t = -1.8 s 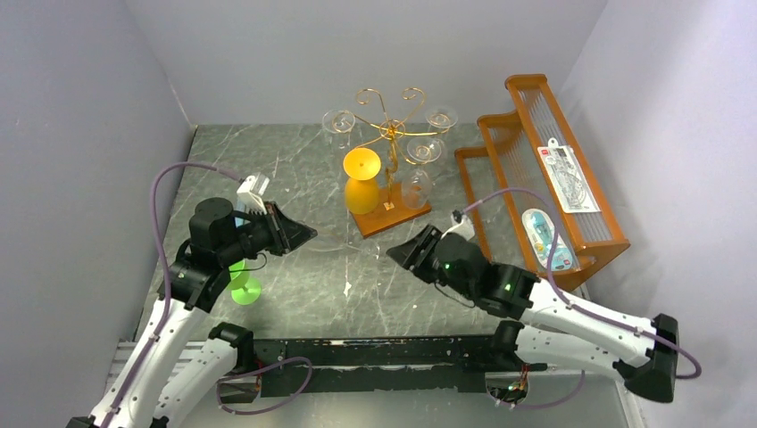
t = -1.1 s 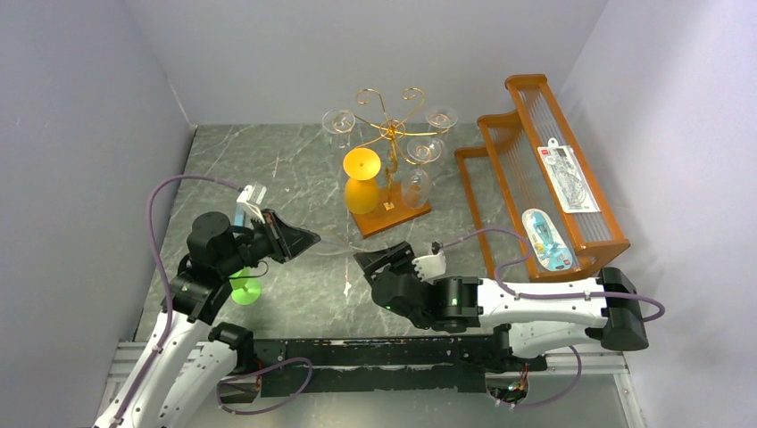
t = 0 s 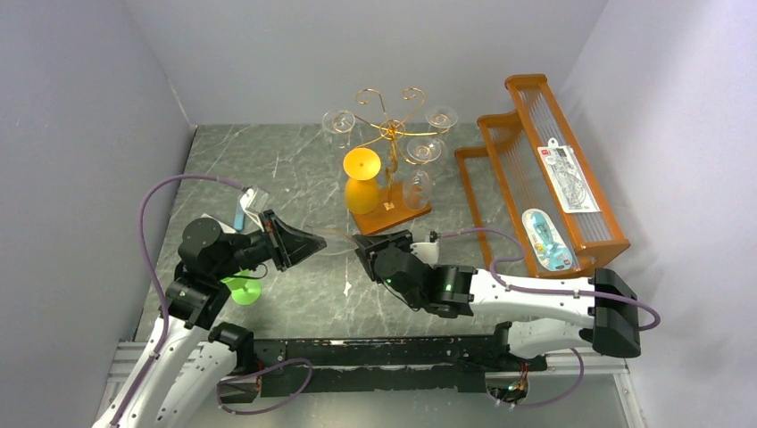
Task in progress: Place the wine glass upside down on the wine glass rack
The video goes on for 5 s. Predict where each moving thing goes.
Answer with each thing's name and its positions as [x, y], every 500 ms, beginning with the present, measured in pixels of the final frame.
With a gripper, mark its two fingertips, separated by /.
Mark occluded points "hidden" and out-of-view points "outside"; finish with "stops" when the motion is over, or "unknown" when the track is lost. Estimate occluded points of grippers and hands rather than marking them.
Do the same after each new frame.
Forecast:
clear wine glass: [344, 242] [347, 242] [348, 241] [360, 245] [377, 244] [394, 233] [361, 241] [334, 250] [333, 254] [321, 201] [316, 121]
robot's left gripper: [324, 241]/[324, 242] [326, 249]/[327, 250] [326, 252]/[328, 256] [318, 246]/[331, 264] [297, 229]/[316, 246] [302, 221]/[320, 233] [308, 223]/[321, 229] [321, 236]/[324, 230] [325, 231]/[326, 231] [311, 175]/[311, 175] [303, 93]/[303, 92]
robot's right gripper: [355, 237]/[358, 249] [357, 233]/[358, 242] [360, 227]/[360, 230] [376, 231]/[377, 234] [394, 221]/[396, 222] [392, 227]/[395, 226] [344, 246]/[347, 242] [327, 252]/[329, 248] [325, 256]/[329, 246] [357, 263]/[370, 234] [374, 257]/[388, 230]

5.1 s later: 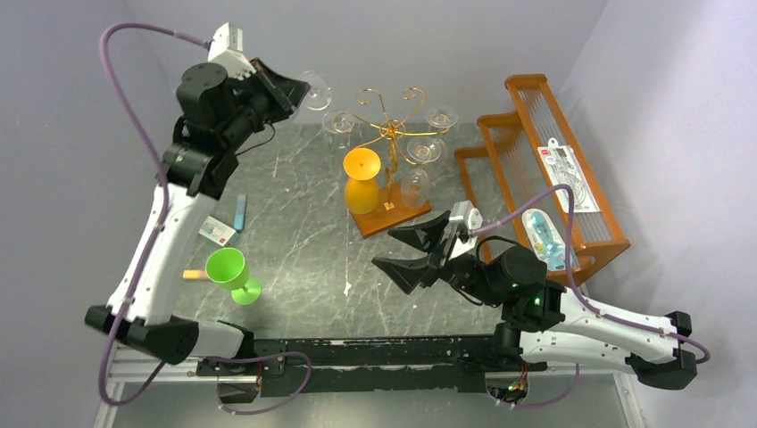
clear wine glass: [315, 108] [339, 103] [349, 106] [359, 106] [367, 105] [368, 100] [361, 102] [357, 111] stops
robot's left gripper: [308, 86]/[309, 85] [342, 79]/[342, 79] [350, 82]/[350, 82] [362, 85]/[362, 85] [372, 82]/[372, 81] [375, 77]/[375, 77] [361, 79]/[361, 79] [353, 91]/[354, 90] [340, 94]/[347, 88] [261, 104]/[292, 95] [233, 209]/[263, 202]
robot's right gripper: [374, 257]/[388, 230] [369, 263]/[381, 239] [367, 266]/[377, 245] [376, 262]/[385, 242] [377, 262]/[387, 242] [378, 262]/[387, 242] [377, 262]/[387, 242] [377, 262]/[386, 241] [382, 259]/[392, 239] [380, 245]/[396, 231] [359, 249]/[379, 237]

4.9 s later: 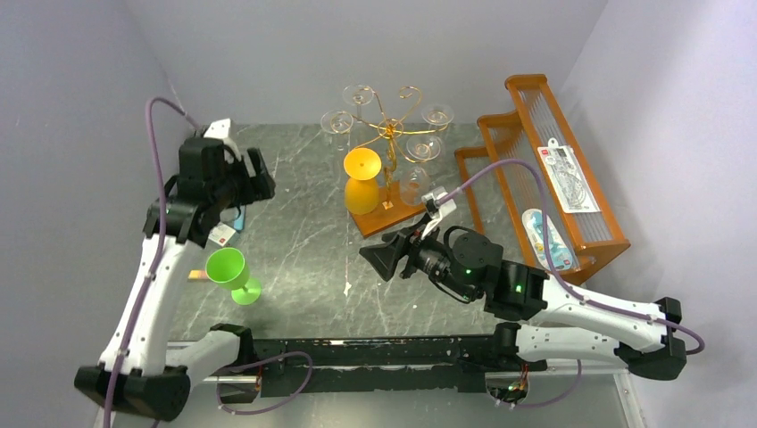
green wine glass: [233, 273] [233, 273] [230, 281] [229, 281] [242, 278] [275, 252] [249, 201] [226, 160] [231, 164] [242, 173] [258, 170]
robot's left gripper: [241, 188]/[273, 182] [237, 241]/[253, 236] [234, 252]/[251, 245] [218, 259]/[241, 246] [252, 263]/[253, 263] [280, 239]/[280, 239] [250, 189]/[251, 189] [218, 176]/[219, 176] [222, 186]/[223, 187] [234, 195]/[234, 195] [235, 190]/[247, 207]
robot's right gripper: [362, 248]/[382, 235] [354, 253]/[373, 242] [352, 256]/[370, 245] [351, 257]/[367, 247] [351, 259]/[366, 250] [342, 255]/[362, 250] [313, 219]/[331, 223] [275, 173]/[284, 181] [260, 152]/[266, 157] [263, 150]/[265, 151] [278, 148]/[278, 148]

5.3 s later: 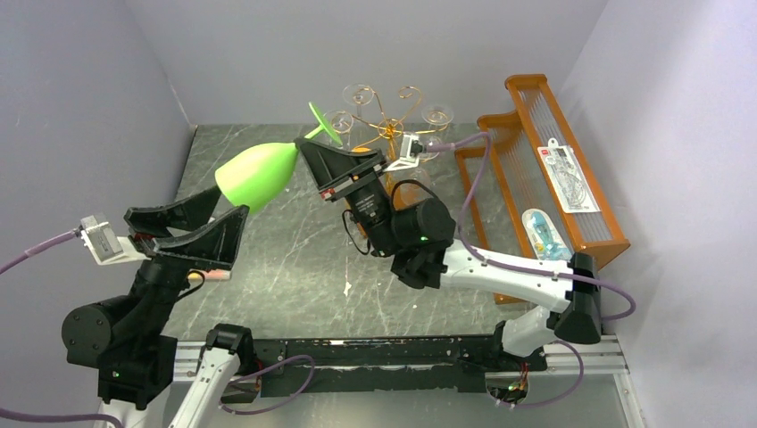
green wine glass: [271, 166] [301, 175] [299, 221] [305, 225] [298, 229] [282, 217] [275, 172] [311, 129] [350, 85] [388, 44] [395, 65]
robot's left gripper: [217, 185]/[243, 201] [205, 179]/[236, 181] [250, 182]/[266, 190] [280, 202]/[285, 205] [294, 212]/[294, 212] [285, 201]/[285, 201] [278, 159]/[279, 158] [303, 69]/[303, 69] [333, 19]/[333, 19] [388, 34]/[388, 34] [399, 51]/[399, 50]
robot's right gripper: [299, 138]/[299, 138] [321, 151]/[321, 151] [302, 209]/[302, 208] [301, 218]/[302, 216] [294, 224]/[294, 223] [310, 247]/[323, 222] [356, 239]/[371, 216] [395, 208]/[408, 194] [398, 202]/[412, 190] stops

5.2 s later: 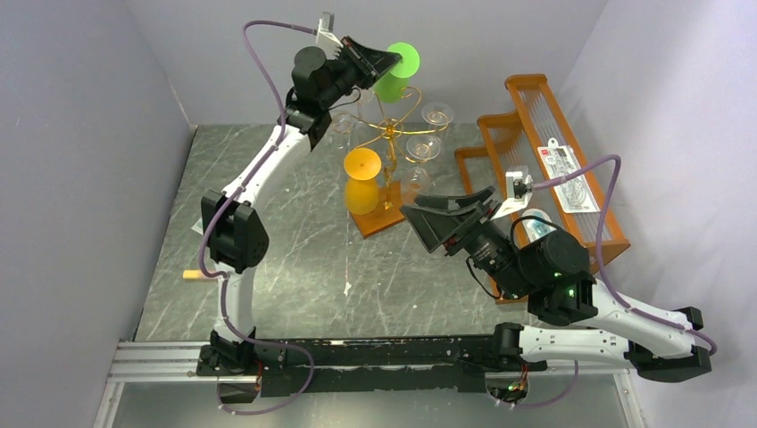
green wine glass: [396, 72] [389, 84] [392, 86] [392, 92] [398, 101] [406, 101] [412, 102] [410, 101] [404, 99] [399, 108] [406, 114]
robot's left gripper: [403, 58]/[403, 58] [397, 68]/[397, 68] [396, 67]/[396, 67] [397, 73]/[397, 72] [403, 86]/[403, 86] [408, 89]/[408, 89] [420, 82]/[420, 82] [420, 81]/[420, 81] [412, 81]/[413, 81] [405, 89]/[408, 86] [390, 85]/[401, 75]

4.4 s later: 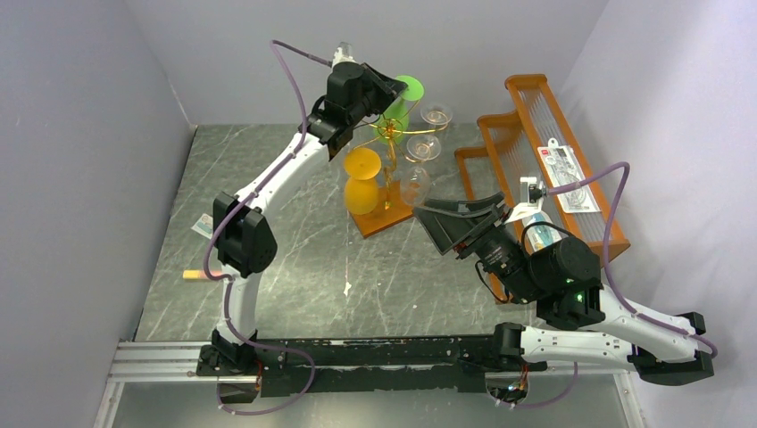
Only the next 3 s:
robot's left gripper: [406, 89]/[408, 87] [392, 85]/[402, 76] [361, 87]/[382, 76] [273, 127]/[313, 127] [186, 192]/[231, 193] [178, 198]/[226, 200] [190, 199]/[236, 202]
robot's right gripper: [415, 206]/[426, 199] [415, 207]/[424, 199] [414, 207]/[425, 201] [426, 203]/[459, 205] [446, 209]/[486, 208] [458, 204]/[498, 201] [458, 202]/[497, 199]

